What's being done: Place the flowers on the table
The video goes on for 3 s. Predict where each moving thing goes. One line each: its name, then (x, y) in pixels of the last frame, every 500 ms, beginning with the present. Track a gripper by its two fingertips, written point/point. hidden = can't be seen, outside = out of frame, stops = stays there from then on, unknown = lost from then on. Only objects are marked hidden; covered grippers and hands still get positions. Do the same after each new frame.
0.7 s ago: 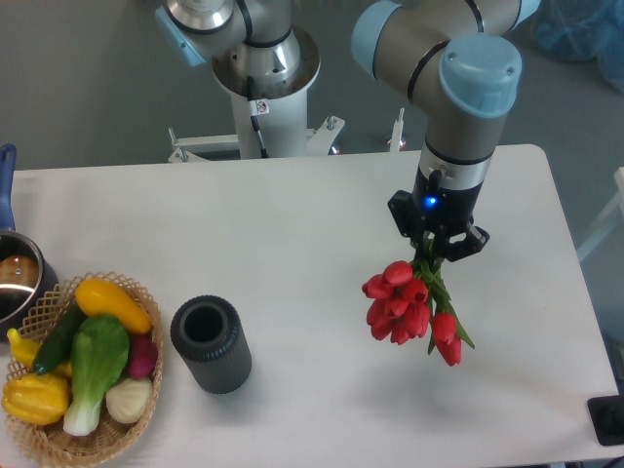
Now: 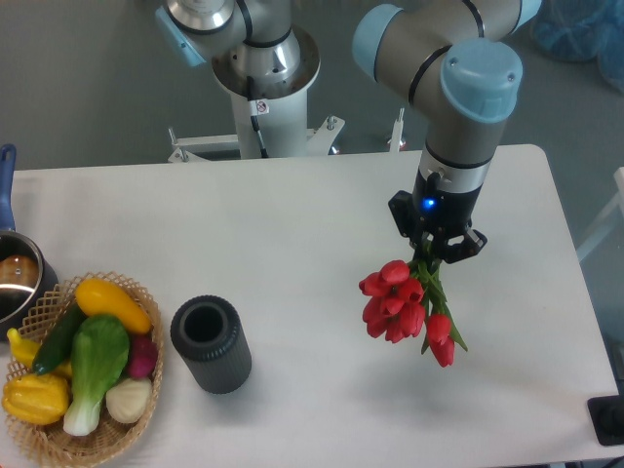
bouquet of red tulips: (409, 301) (398, 306) (387, 311) (375, 316) (363, 328) (359, 333) (359, 333)
gripper: (426, 261)/(426, 261) (418, 263)/(418, 263) (408, 273)/(408, 273) (396, 281)/(393, 279) (403, 293)/(373, 269) (425, 301)/(379, 269) (440, 295)/(392, 264)

